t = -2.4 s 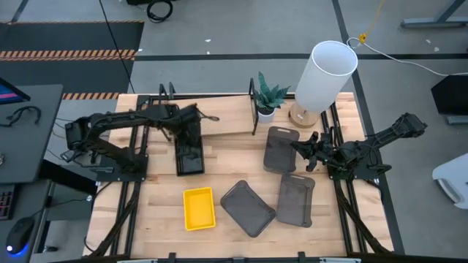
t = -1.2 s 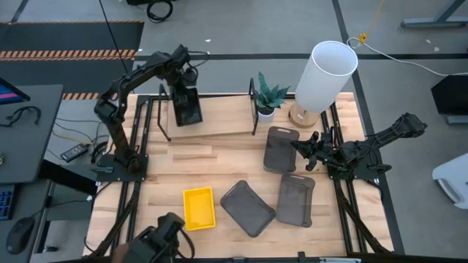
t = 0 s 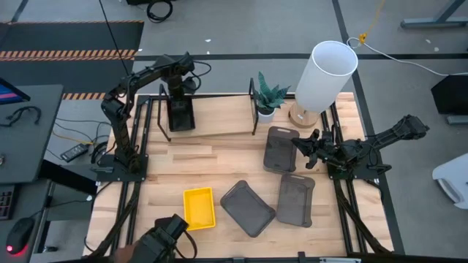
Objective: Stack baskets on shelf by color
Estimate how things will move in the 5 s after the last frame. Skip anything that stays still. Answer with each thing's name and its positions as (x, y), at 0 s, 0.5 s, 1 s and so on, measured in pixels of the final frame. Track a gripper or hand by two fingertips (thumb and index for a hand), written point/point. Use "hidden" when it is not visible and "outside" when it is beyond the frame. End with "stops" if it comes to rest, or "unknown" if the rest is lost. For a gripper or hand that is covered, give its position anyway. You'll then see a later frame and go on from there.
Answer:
yellow rectangular basket: (199, 208) (199, 208) (199, 208) (199, 208) (199, 208) (199, 208) (199, 208) (196, 196) (205, 167) (212, 135) (211, 114)
operator's hand: (154, 244)/(162, 234) (149, 247)/(157, 238) (159, 260)/(155, 254) outside outside outside outside outside outside outside outside
robot's left gripper: (181, 103)/(181, 104) (181, 101)/(181, 107) (186, 101)/(187, 106) (199, 140)/(198, 145) (195, 169)/(195, 175) (200, 180)/(201, 190) (199, 185)/(200, 192) (200, 181)/(200, 182) (207, 152)/(207, 153) (211, 118)/(212, 119) (209, 99)/(209, 99)

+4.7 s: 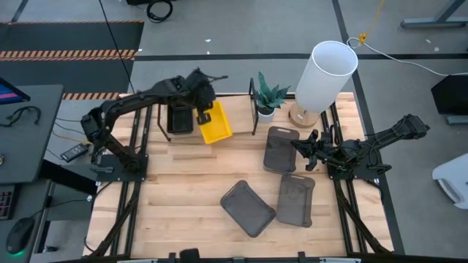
yellow rectangular basket: (214, 122) (211, 113) (208, 113) (202, 115) stops
operator's hand: outside outside (170, 257)/(178, 249) (171, 249)/(179, 239) (173, 245)/(178, 235) outside outside outside outside outside outside
robot's left gripper: (212, 107)/(212, 107) (211, 93)/(211, 94) (208, 100)/(208, 100) (203, 100)/(203, 102) (199, 96)/(200, 104) (183, 104)/(185, 110) (184, 107)/(186, 112) (206, 119)/(207, 125) (219, 154)/(218, 161) (219, 170)/(218, 176) (210, 162)/(210, 169)
robot's right gripper: (290, 141)/(290, 140) (291, 140)/(291, 139) (290, 140)/(291, 140) (290, 140)/(291, 140) (290, 140)/(291, 140) (291, 140)/(291, 140) (290, 141)/(290, 140) (289, 147)/(289, 146) (278, 153)/(278, 153) (262, 163)/(263, 163) (256, 169)/(257, 165)

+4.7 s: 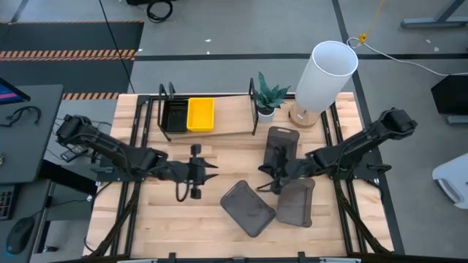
translucent gray tray: (281, 150) (281, 150) (282, 149) (285, 148) (286, 147) (289, 144) (294, 151) (301, 179) (303, 191) stops
robot's left gripper: (219, 168)/(219, 175) (205, 160)/(205, 166) (191, 154)/(192, 161) (179, 144)/(180, 150) (176, 141)/(177, 147) stops
robot's right gripper: (258, 168)/(258, 167) (249, 175)/(250, 168) (256, 170)/(257, 161) (274, 172)/(276, 163) (274, 168)/(274, 166) (278, 163)/(278, 163) (281, 181)/(281, 181) (288, 212)/(288, 212) (285, 220)/(286, 219) (283, 221)/(283, 221) (288, 222)/(288, 222)

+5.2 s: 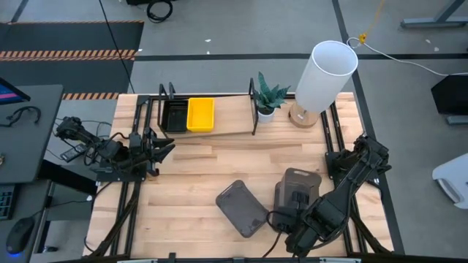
translucent gray tray: (291, 206) (291, 206) (292, 201) (292, 196) stops
translucent gray tray: (243, 209) (243, 209) (243, 209) (243, 209) (243, 209) (243, 209) (243, 209) (243, 208) (244, 205) (246, 196) (258, 182)
robot's right gripper: (287, 226)/(287, 226) (282, 232)/(282, 232) (280, 223)/(280, 223) (280, 220)/(281, 215) (258, 222)/(257, 215) (254, 238)/(251, 231) (256, 242)/(252, 231) (258, 238)/(254, 230) (257, 231)/(256, 230) (254, 223)/(254, 223) (261, 210)/(261, 210)

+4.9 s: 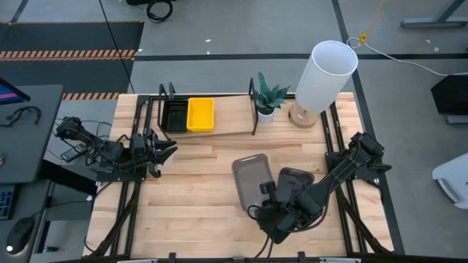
translucent gray tray: (292, 193) (293, 194) (293, 194) (293, 194) (292, 193) (292, 193) (292, 193) (290, 185) (271, 174) (262, 176) (255, 179)
translucent gray tray: (292, 194) (293, 194) (293, 194) (293, 194) (292, 194) (292, 194) (292, 194) (290, 185) (271, 175) (262, 177) (255, 180)
translucent gray tray: (255, 183) (279, 181) (298, 186) (298, 189) (295, 190) (293, 192) (292, 193) (291, 185) (271, 174) (262, 176) (255, 179)
robot's right gripper: (259, 211)/(259, 211) (276, 209)/(276, 209) (294, 214)/(294, 214) (293, 218)/(293, 218) (287, 217)/(287, 217) (286, 219)/(287, 215) (286, 206)/(287, 203) (283, 188)/(284, 186) (259, 184)/(259, 184) (247, 184)/(247, 184) (246, 174)/(246, 174)

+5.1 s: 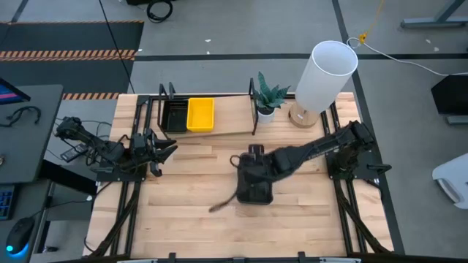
translucent gray tray: (255, 179) (255, 179) (255, 179) (255, 179) (255, 179) (254, 176) (249, 164) (246, 156) stops
translucent gray tray: (255, 180) (255, 180) (255, 180) (255, 180) (255, 180) (254, 177) (249, 165) (246, 157) stops
translucent gray tray: (255, 179) (255, 179) (255, 179) (255, 179) (255, 179) (254, 176) (249, 164) (246, 156) stops
robot's left gripper: (176, 141)/(177, 146) (177, 142)/(177, 147) (181, 154)/(181, 160) (180, 153)/(181, 159) (174, 153)/(174, 153) (173, 151)/(173, 152) stops
robot's right gripper: (246, 171)/(246, 171) (245, 160)/(246, 151) (249, 165)/(249, 156) (249, 165)/(249, 157) (251, 164)/(251, 157) (248, 158)/(247, 151) (233, 139)/(232, 132) (233, 135)/(233, 127) (235, 169)/(233, 160) (239, 182)/(238, 168) (254, 180)/(253, 166)

